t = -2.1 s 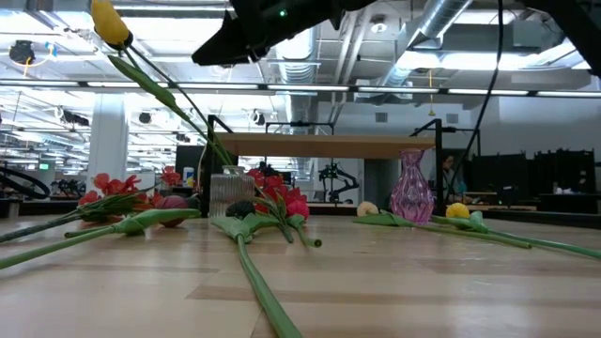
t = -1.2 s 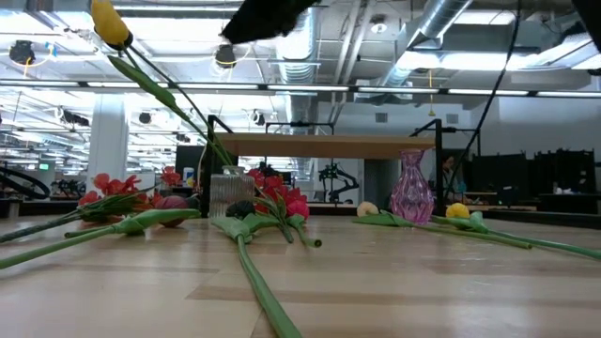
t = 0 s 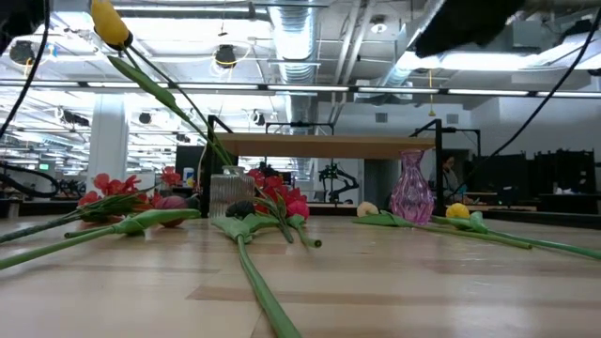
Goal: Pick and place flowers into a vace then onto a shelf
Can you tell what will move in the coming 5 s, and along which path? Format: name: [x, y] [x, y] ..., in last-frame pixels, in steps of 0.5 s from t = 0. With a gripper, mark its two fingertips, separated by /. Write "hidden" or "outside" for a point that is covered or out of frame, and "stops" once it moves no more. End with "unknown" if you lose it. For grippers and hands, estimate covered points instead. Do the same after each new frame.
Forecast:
robot's left gripper: outside outside outside outside outside outside [93, 54]/[93, 32] [79, 151]/[84, 144] [81, 158]/[86, 150] [97, 157]/[103, 147] [79, 179]/[86, 171]
robot's right gripper: [418, 49]/[418, 56] [412, 80]/[416, 89] [383, 98]/[387, 107] [364, 113]/[370, 120] [365, 53]/[369, 65] [359, 43]/[364, 53] [357, 27]/[363, 33] [354, 32]/[360, 37] [353, 36]/[360, 40] [352, 32]/[359, 37] [350, 26]/[357, 31]

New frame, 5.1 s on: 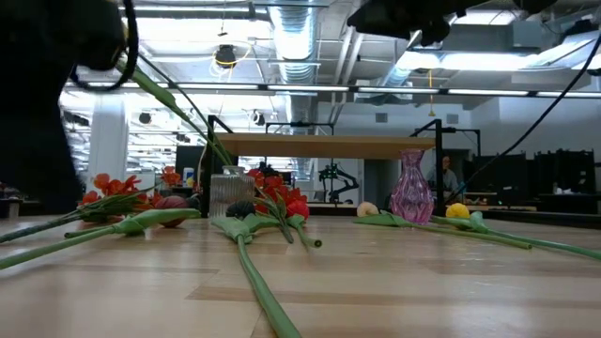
robot's left gripper: [63, 207]/[70, 200] [53, 246]/[64, 238] [57, 237]/[70, 226] [59, 247]/[75, 237] [38, 258]/[55, 249] [22, 262]/[29, 258] outside outside outside outside outside

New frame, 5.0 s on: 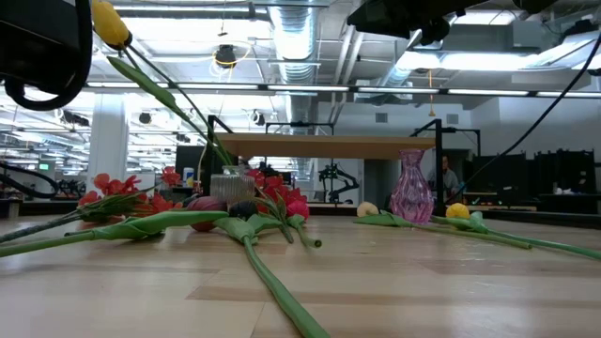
red tulip: [125, 229] [125, 229] [125, 229] [124, 229] [128, 210] [139, 163] [151, 116] [158, 87] hidden hidden hidden
black tulip: [254, 255] [254, 255] [254, 255] [254, 255] [261, 256] [277, 257] [294, 258] [303, 259] stops
pink tulip: [300, 223] [300, 223] [300, 223] [300, 223] [303, 224] [311, 227] [319, 229] [324, 231] stops
robot's left gripper: outside outside outside outside outside outside outside [32, 30]/[32, 30] outside outside outside
robot's right gripper: [350, 21]/[357, 27] [350, 21]/[357, 26] [350, 21]/[357, 26] [350, 21]/[357, 26] [350, 20]/[357, 25] [350, 20]/[357, 25] outside outside outside outside outside

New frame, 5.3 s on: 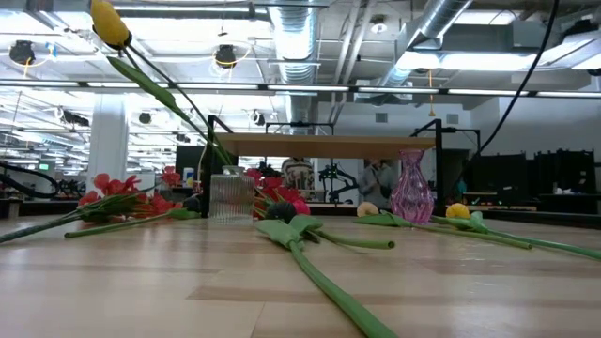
red tulip: hidden hidden hidden hidden [252, 21] [279, 22] [312, 8] [281, 21] [275, 45] [269, 49] [268, 52]
robot's right gripper: outside outside outside outside outside outside outside outside [274, 30]/[274, 30] [272, 23]/[272, 23] [271, 22]/[271, 22]

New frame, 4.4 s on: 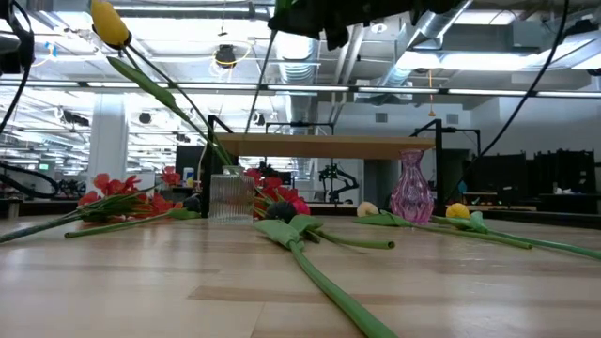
red tulip: [269, 49] [269, 51] [268, 55] [263, 68] [264, 69] [264, 71] [263, 72] [263, 74] [263, 75] [263, 75] [255, 85]
robot's right gripper: [271, 23]/[271, 23] [272, 22]/[272, 22] [269, 30]/[269, 30] [265, 37]/[265, 37] [265, 40]/[266, 41] [265, 39]/[266, 41] [265, 41]/[267, 45] [266, 45]/[268, 49] [266, 46]/[268, 50] [266, 45]/[267, 49] [240, 70]/[242, 73]

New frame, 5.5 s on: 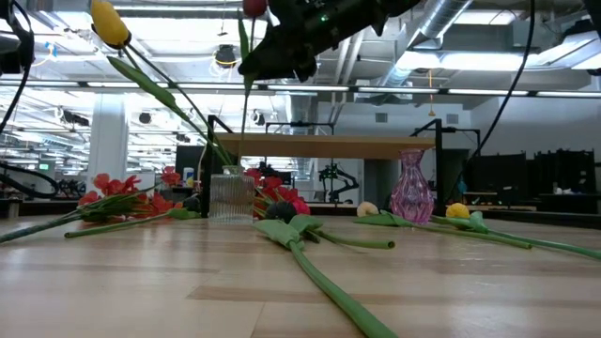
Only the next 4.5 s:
red tulip: [247, 96] [240, 94] [233, 93] [228, 93] [225, 94] stops
robot's right gripper: [242, 68]/[246, 75] [253, 78]/[258, 87] [269, 93]/[273, 101] [278, 80]/[284, 89] [320, 72]/[324, 83] [347, 96]/[353, 104] [279, 119]/[293, 132] [267, 182]/[285, 192] [277, 191]/[294, 199] [278, 225]/[296, 230]

